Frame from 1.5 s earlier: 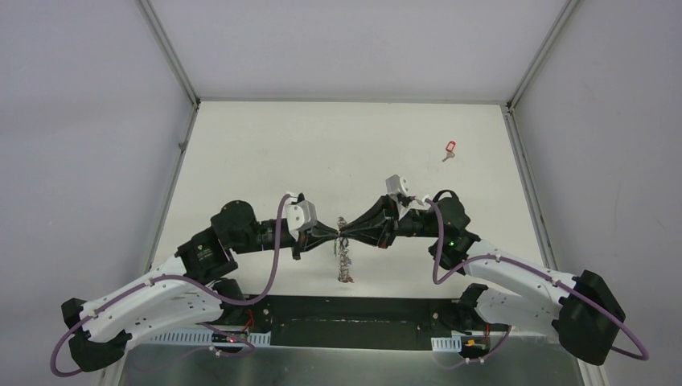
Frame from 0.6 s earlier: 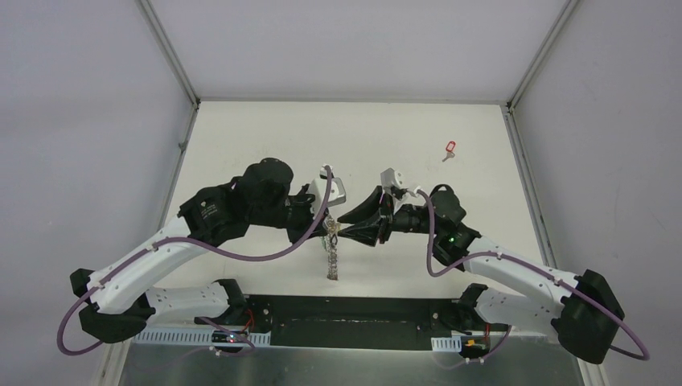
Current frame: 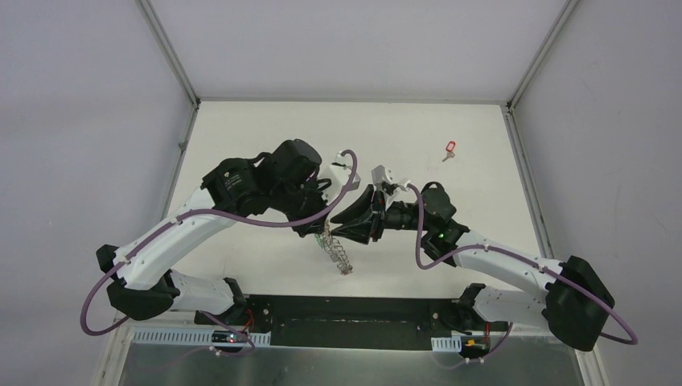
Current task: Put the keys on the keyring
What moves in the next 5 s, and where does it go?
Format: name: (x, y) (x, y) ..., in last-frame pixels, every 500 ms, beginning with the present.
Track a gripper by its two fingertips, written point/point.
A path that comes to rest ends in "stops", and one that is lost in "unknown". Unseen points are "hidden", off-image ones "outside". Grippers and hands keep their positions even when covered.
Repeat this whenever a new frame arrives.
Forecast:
robot's left gripper: (324, 229)/(324, 230) (322, 231)/(322, 231) (322, 232)/(322, 233) (322, 231)/(324, 236) (311, 226)/(318, 243) (318, 229)/(322, 243) (329, 228)/(330, 233) (326, 228)/(329, 239) (329, 237)/(329, 239) (333, 233)/(336, 247) (322, 232)/(326, 244)

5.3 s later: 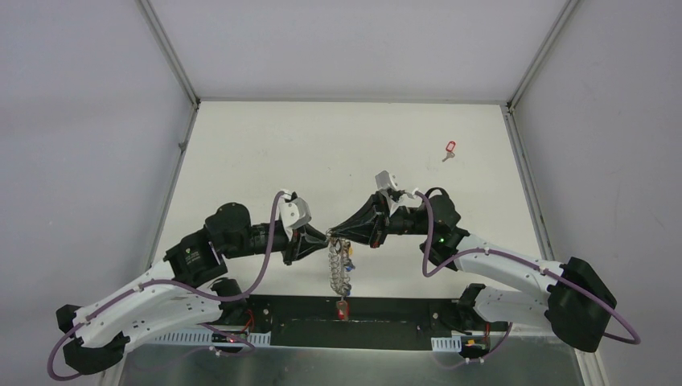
large metal keyring with tagged keys: (339, 264) (334, 246) (330, 254) (334, 260) (322, 257) (311, 255) (317, 259) (318, 254) (316, 255) (314, 260) (318, 264)
robot's left gripper: (327, 236)/(329, 242) (326, 230)/(329, 242) (330, 230)/(332, 236) (328, 234)/(328, 235) (323, 228)/(323, 229) (312, 233)/(313, 234) (313, 235)/(313, 236) (303, 228)/(310, 246) (299, 234)/(305, 249) (311, 240)/(312, 242) (313, 241)/(314, 242)
robot's right gripper: (330, 231)/(330, 231) (330, 231)/(330, 231) (330, 231)/(330, 231) (333, 234)/(332, 220) (332, 237)/(332, 217) (323, 232)/(323, 220) (312, 235)/(312, 235) (312, 237)/(312, 237) stops

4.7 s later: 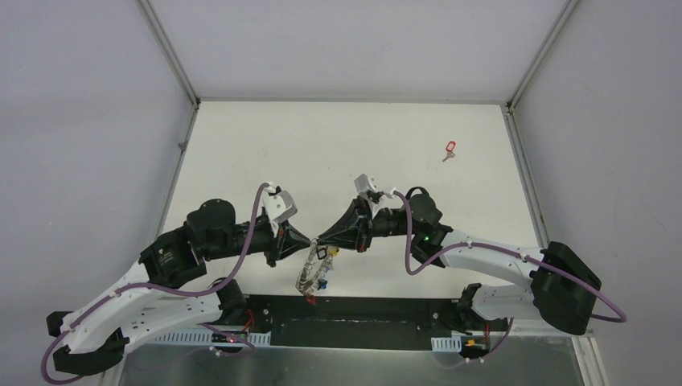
large metal keyring with tagged keys: (314, 267) (321, 262) (327, 258) (333, 263) (331, 266) (326, 265) (332, 251) (361, 243) (362, 251) (355, 245) (353, 243)
robot's left gripper: (311, 240)/(312, 241) (316, 240)/(316, 241) (322, 242)/(322, 243) (324, 247)/(324, 248) (326, 248)/(327, 258) (309, 238)/(313, 257) (308, 221)/(319, 260) (315, 223)/(327, 259) (316, 223)/(330, 257) (316, 227)/(331, 257) (313, 226)/(334, 246)
robot's right gripper: (316, 240)/(316, 240) (317, 240)/(317, 240) (320, 243)/(320, 243) (322, 247)/(322, 247) (323, 246)/(323, 246) (322, 244)/(322, 244) (327, 230)/(327, 230) (364, 222)/(364, 222) (362, 228)/(362, 228) (339, 218)/(340, 217) (345, 198)/(359, 184)

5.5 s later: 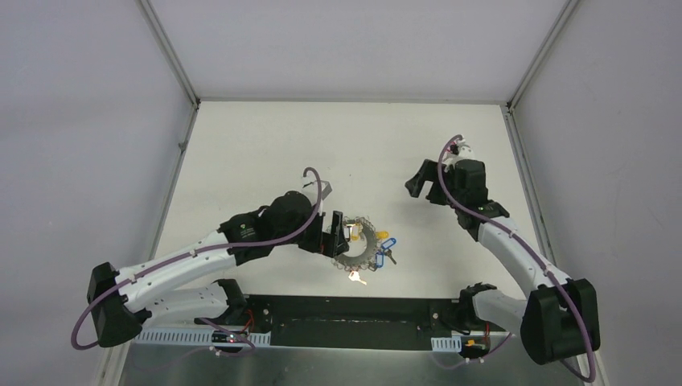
large metal keyring with tagged keys: (353, 243) (353, 243) (353, 243) (353, 243) (353, 243) (353, 243) (353, 243) (347, 242) (341, 241) (338, 239) (332, 234)
key with red tag: hidden (449, 151) (447, 151) (443, 155) (425, 191) (422, 231) stops
robot's left gripper: (321, 237)/(348, 247) (332, 232)/(360, 240) (331, 232)/(359, 239) (323, 234)/(352, 240) (316, 231)/(345, 236) (319, 239)/(348, 242) (321, 246)/(346, 239) (318, 252)/(340, 240) (317, 256)/(338, 247) (313, 262)/(335, 256) (310, 260)/(332, 254)
robot's right gripper: (407, 183)/(433, 188) (440, 165)/(458, 181) (447, 143)/(457, 152) (445, 150)/(447, 151) (425, 188)/(425, 188) (424, 207)/(431, 213) (383, 228)/(399, 233) (361, 247)/(378, 248) (354, 242)/(371, 243) (360, 248)/(371, 249) (349, 234)/(355, 235)

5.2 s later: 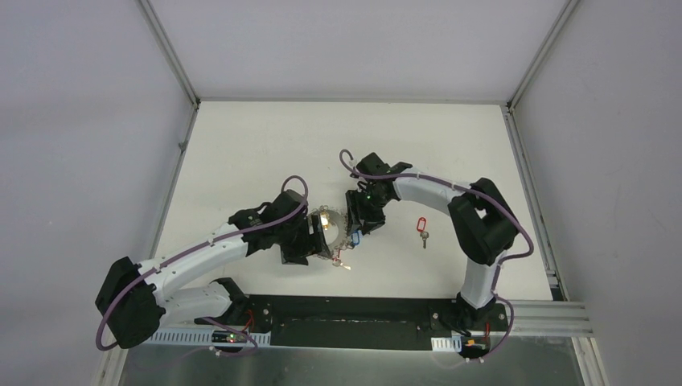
robot's left gripper: (308, 261)/(330, 255) (307, 259)/(328, 252) (301, 255)/(319, 245) (292, 254)/(310, 244) (291, 250)/(310, 240) (284, 251)/(304, 243) (266, 242)/(289, 237) (260, 242)/(284, 239) (260, 242)/(284, 239) (261, 242)/(286, 240) (272, 250)/(294, 245)
robot's right gripper: (348, 233)/(362, 233) (347, 245)/(362, 240) (335, 247)/(342, 247) (328, 249)/(335, 249) (321, 249)/(326, 248) (320, 248)/(325, 247) (316, 246)/(321, 245) (308, 246)/(312, 245) (304, 245)/(307, 245) (299, 242)/(303, 242) (289, 236)/(294, 236)

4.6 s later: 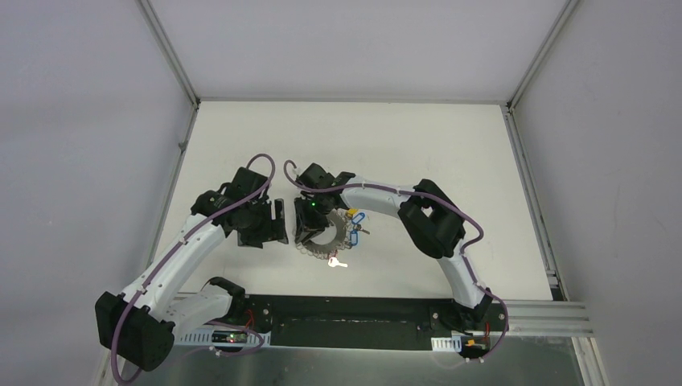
large metal keyring with tagged keys: (323, 232) (323, 232) (323, 232) (323, 232) (323, 232) (323, 232) (323, 232) (324, 231) (332, 226) stops
robot's left gripper: (263, 243)/(287, 241) (274, 252)/(295, 247) (283, 254)/(302, 248) (289, 258)/(306, 251) (287, 247)/(303, 241) (290, 243)/(305, 238) (290, 247)/(305, 242) (289, 249)/(304, 244) (288, 252)/(303, 247) (291, 249)/(305, 244) (302, 236)/(311, 233)
robot's right gripper: (297, 241)/(301, 241) (291, 237)/(295, 237) (298, 237)/(302, 237) (322, 238)/(326, 238) (330, 243)/(334, 242) (327, 248)/(336, 247) (326, 254)/(331, 254) (334, 250)/(334, 250) (360, 233)/(360, 233) (357, 225)/(364, 224) (344, 226)/(353, 227)

